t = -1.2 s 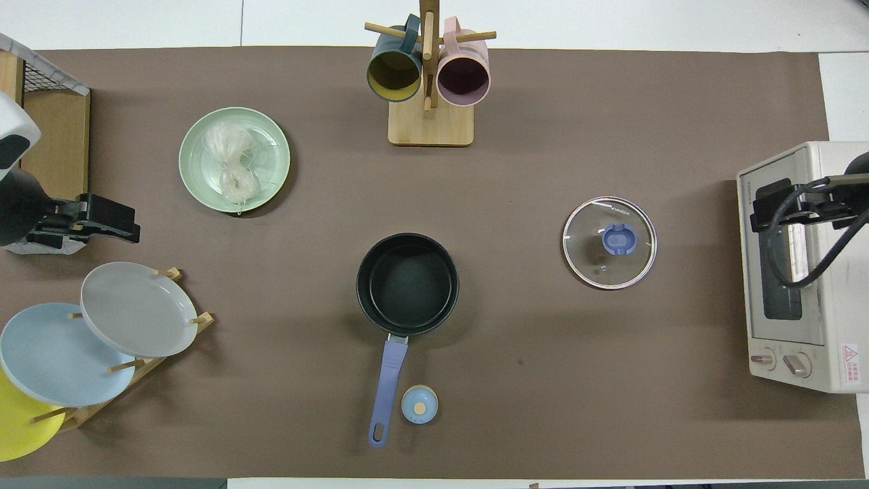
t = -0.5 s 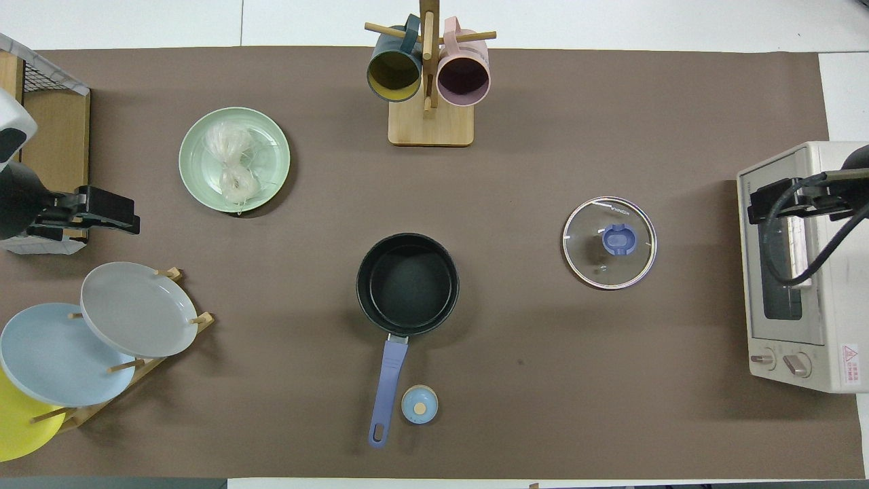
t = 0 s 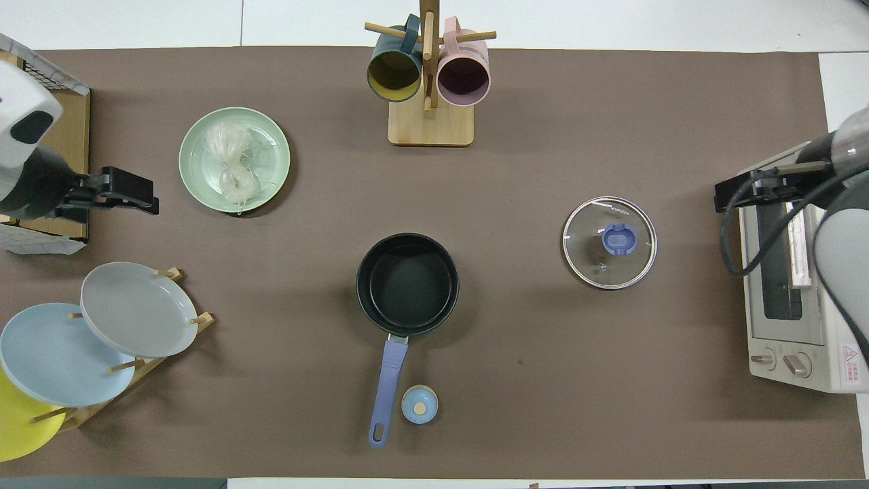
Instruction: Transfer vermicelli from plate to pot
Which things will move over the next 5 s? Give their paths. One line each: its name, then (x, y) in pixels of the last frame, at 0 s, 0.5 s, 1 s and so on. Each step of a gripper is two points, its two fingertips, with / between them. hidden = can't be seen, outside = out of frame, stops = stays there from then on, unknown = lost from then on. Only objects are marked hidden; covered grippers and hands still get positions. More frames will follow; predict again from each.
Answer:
white vermicelli bundle: (234, 162) (234, 162) (234, 162) (231, 159) (269, 184) (380, 266) (414, 306) (407, 294) (401, 283) (401, 283) hidden
glass lid with blue knob: (610, 243) (610, 243) (610, 243) (610, 243) (610, 241) (610, 237) (612, 230) (592, 234) (554, 245) (463, 273) (417, 285)
robot's left gripper: (188, 180)/(128, 189) (259, 155)/(213, 163) (251, 154)/(205, 160) (239, 153)/(225, 154) (235, 145)/(221, 150) (380, 245)/(364, 249) (418, 289)/(404, 292) (410, 276)/(397, 279) (338, 226)/(279, 241) (161, 219)/(90, 227) (160, 226)/(88, 234)
robot's right gripper: (736, 186)/(672, 192) (653, 211)/(602, 217) (646, 230)/(597, 236) (643, 236)/(595, 243) (633, 238)/(600, 243) (635, 232)/(601, 238) (640, 221)/(604, 228) (640, 215)/(601, 225) (595, 232)/(554, 238) (480, 277)/(438, 277) (440, 290)/(400, 291)

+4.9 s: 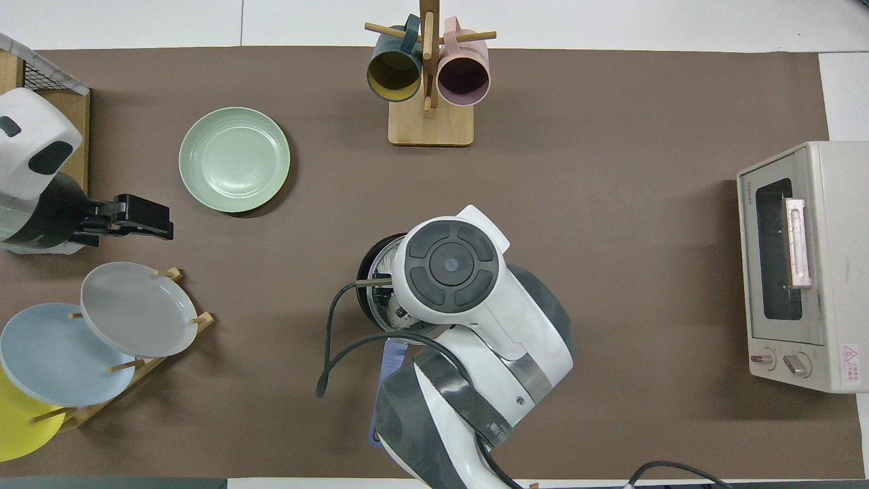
robot's left gripper: (165, 229)/(94, 237) (144, 225)/(66, 232) stops
robot's right gripper: (445, 288)/(405, 288) (429, 290)/(391, 291) (424, 285)/(387, 285) (425, 283)/(387, 284) (428, 282)/(386, 283) (505, 230)/(445, 231) (677, 200)/(605, 205) (789, 195)/(714, 203) (813, 220)/(739, 229) (814, 223)/(740, 232) (835, 219)/(759, 225)

